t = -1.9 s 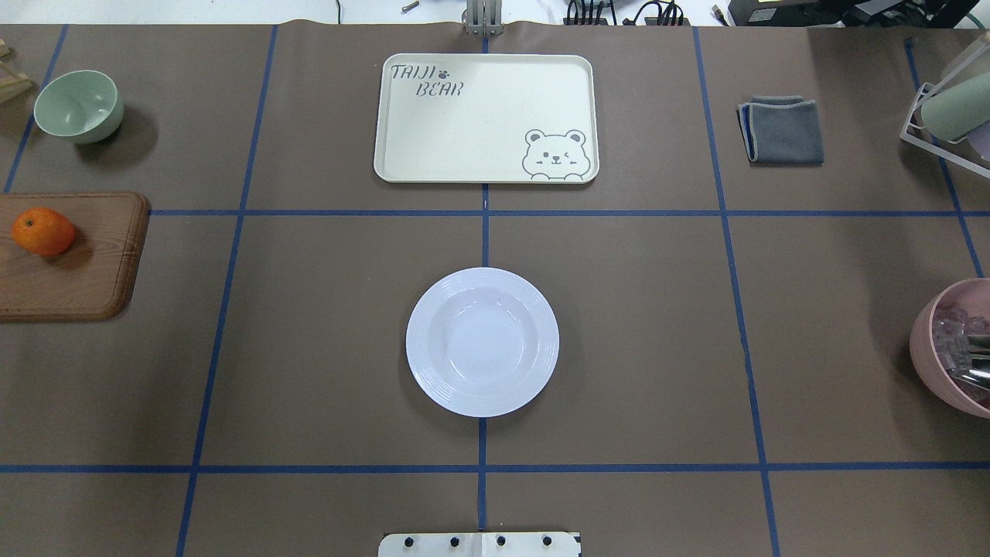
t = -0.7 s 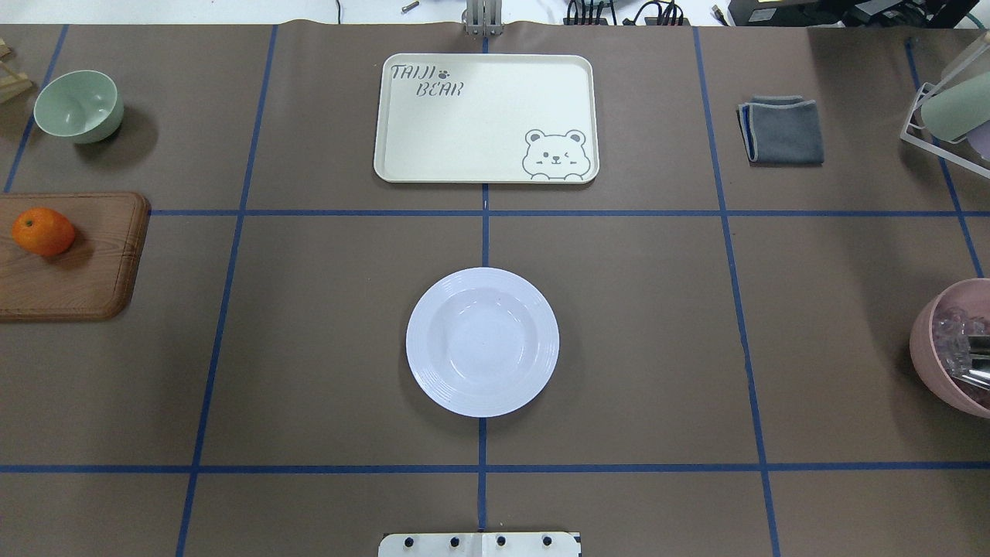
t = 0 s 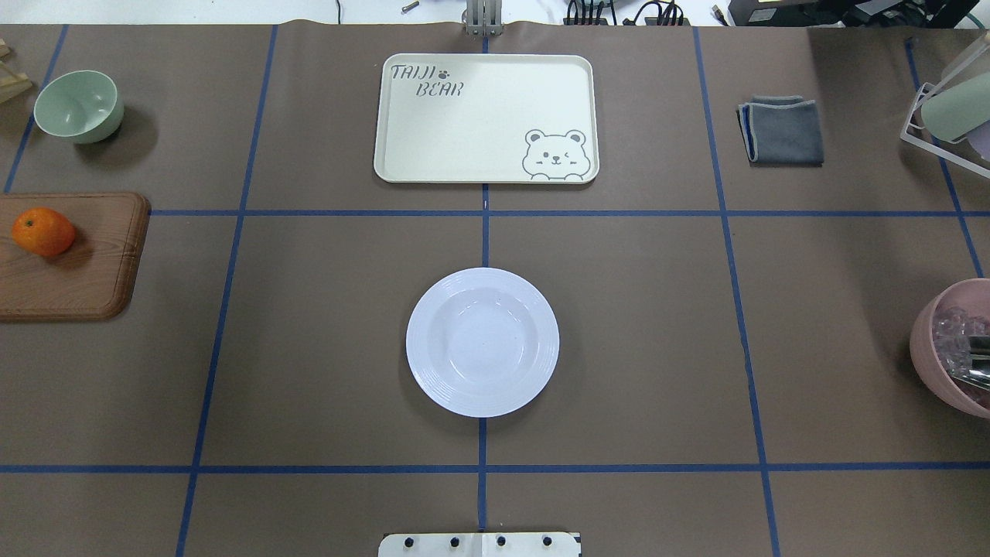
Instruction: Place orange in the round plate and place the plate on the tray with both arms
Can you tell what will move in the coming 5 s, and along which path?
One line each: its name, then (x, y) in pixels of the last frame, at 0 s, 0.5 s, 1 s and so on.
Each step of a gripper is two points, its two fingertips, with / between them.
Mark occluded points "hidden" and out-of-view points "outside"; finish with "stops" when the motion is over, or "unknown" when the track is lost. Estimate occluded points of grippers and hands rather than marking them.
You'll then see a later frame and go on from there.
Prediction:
robot's left gripper: outside outside outside/(24, 194) outside/(33, 213) (12, 199)/(65, 211) (25, 203)/(76, 215) (25, 211)/(75, 223) (10, 199)/(59, 211) outside/(46, 207) outside/(50, 208) (8, 207)/(59, 219)
robot's right gripper: outside (926, 147)/(988, 140) (792, 182)/(855, 179) (749, 213)/(812, 208) (741, 219)/(804, 213) (736, 224)/(799, 217) (736, 225)/(799, 218) (735, 229)/(797, 221) stops

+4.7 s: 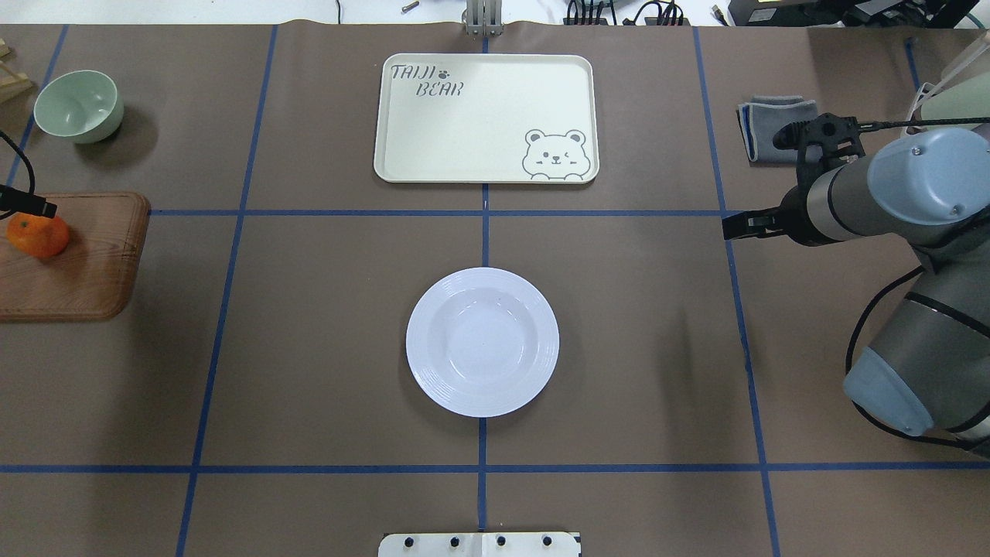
orange: (37, 234) (39, 232) (41, 231) (63, 217) (172, 209) (320, 236) (436, 301) (486, 338) (469, 335) (452, 332) (452, 334)
robot's left gripper: (2, 198)/(53, 210) (11, 213)/(61, 226) (18, 222)/(63, 234) (46, 211)/(84, 221) (141, 183)/(179, 183) (309, 229)/(358, 225) (437, 313)/(487, 308) (462, 333)/(510, 329) (438, 294)/(501, 293) (346, 236)/(409, 245) (190, 161)/(248, 188)
robot's right gripper: (733, 233)/(795, 226) (733, 234)/(795, 227) (731, 235)/(793, 228) (726, 232)/(787, 225) (695, 222)/(756, 214) (651, 241)/(710, 227) (626, 280)/(683, 264) (595, 314)/(651, 295) (581, 326)/(638, 307) (568, 343)/(624, 324) (555, 359)/(611, 340)

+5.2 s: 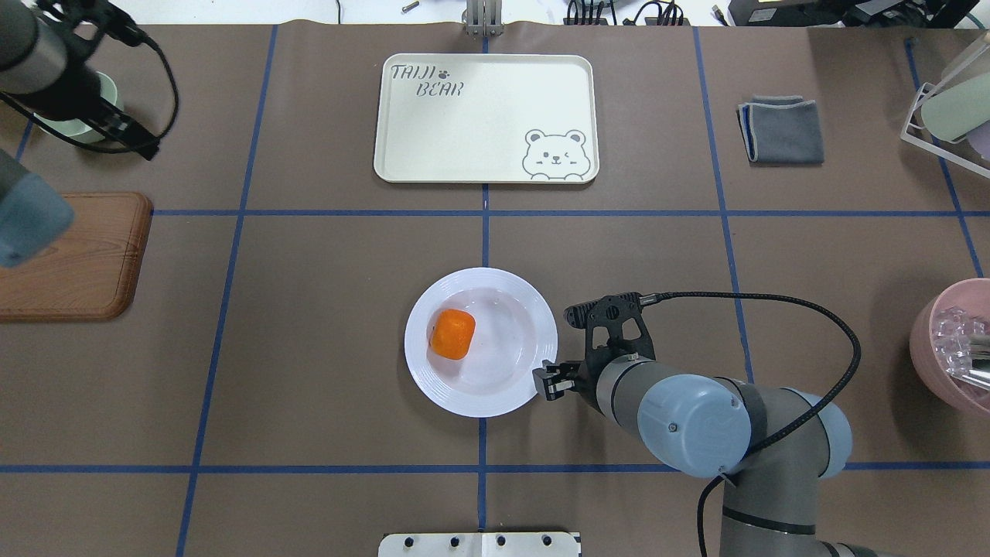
orange: (452, 334) (452, 334) (452, 334) (452, 334) (449, 333) (448, 319) (450, 310) (432, 316) (439, 308) stops
white round plate: (481, 342) (481, 342) (481, 342) (481, 342) (478, 342) (467, 341) (460, 340) (456, 335) (458, 333) stops
robot's left gripper: (98, 119)/(154, 154) outside outside outside outside stops
robot's right gripper: (546, 367)/(599, 353) (523, 364)/(571, 366) (522, 342)/(565, 357) (531, 331)/(568, 351) (527, 328)/(556, 352) (531, 348)/(536, 353) (528, 359)/(531, 362) (522, 352)/(524, 355) (524, 344)/(526, 346) (529, 343)/(530, 345) (534, 352)/(535, 354)

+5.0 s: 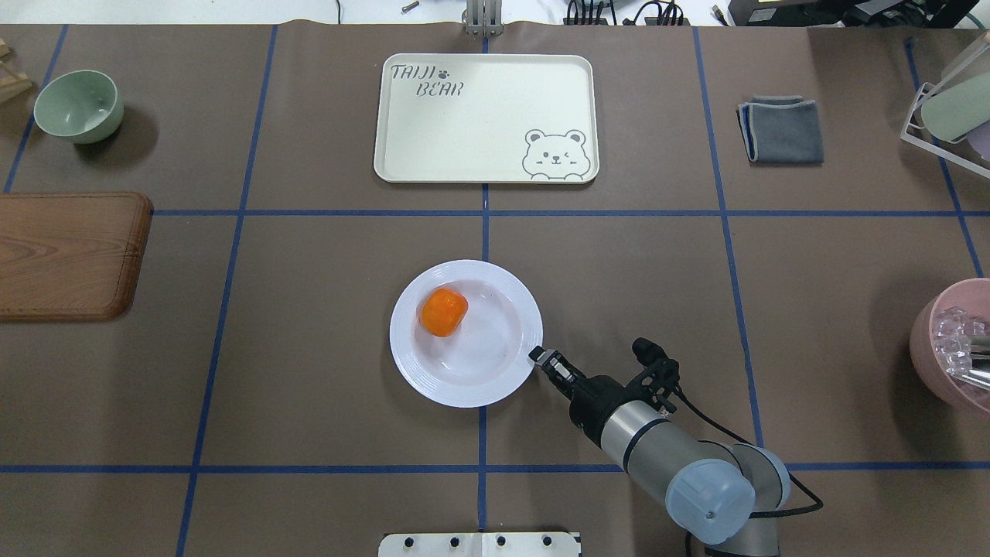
orange: (442, 311) (437, 318) (436, 317) (435, 316) (435, 314) (438, 305) (439, 305) (439, 300) (444, 274) (455, 234) (467, 171)
white round plate: (466, 333) (463, 333) (462, 333) (461, 331) (461, 331) (459, 328) (459, 327) (459, 323) (466, 297) (479, 255) (489, 189)
robot's right gripper: (534, 352)/(536, 353) (522, 349)/(532, 359) (512, 346)/(529, 364) (501, 345)/(517, 361) (504, 348)/(514, 358) (505, 347)/(509, 351) (504, 342)/(507, 345) (506, 338)/(508, 340) (510, 319)/(512, 322) (523, 273)/(524, 275) (536, 198)/(537, 200)

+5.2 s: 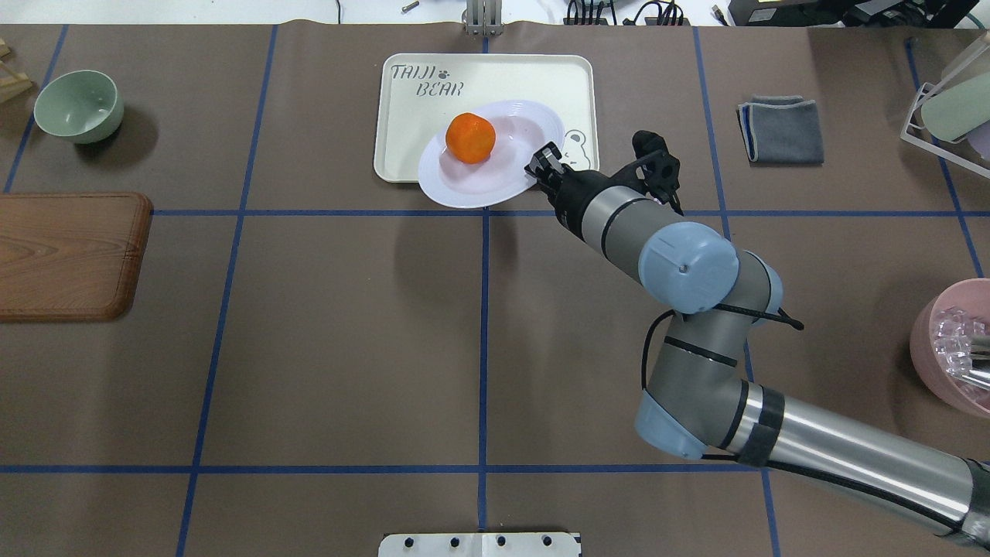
orange: (470, 138) (454, 112) (446, 89) (458, 98) (469, 108) (478, 115) stops
white round plate: (492, 155) (473, 124) (461, 98) (467, 101) (473, 104) stops
robot's right gripper: (529, 165)/(531, 168) (499, 125)/(500, 127) (489, 106)/(491, 108) (497, 99)/(500, 103) (506, 95)/(526, 120) (525, 98)/(564, 134) (600, 113)/(651, 131) (763, 138)/(818, 139) (953, 174)/outside outside outside

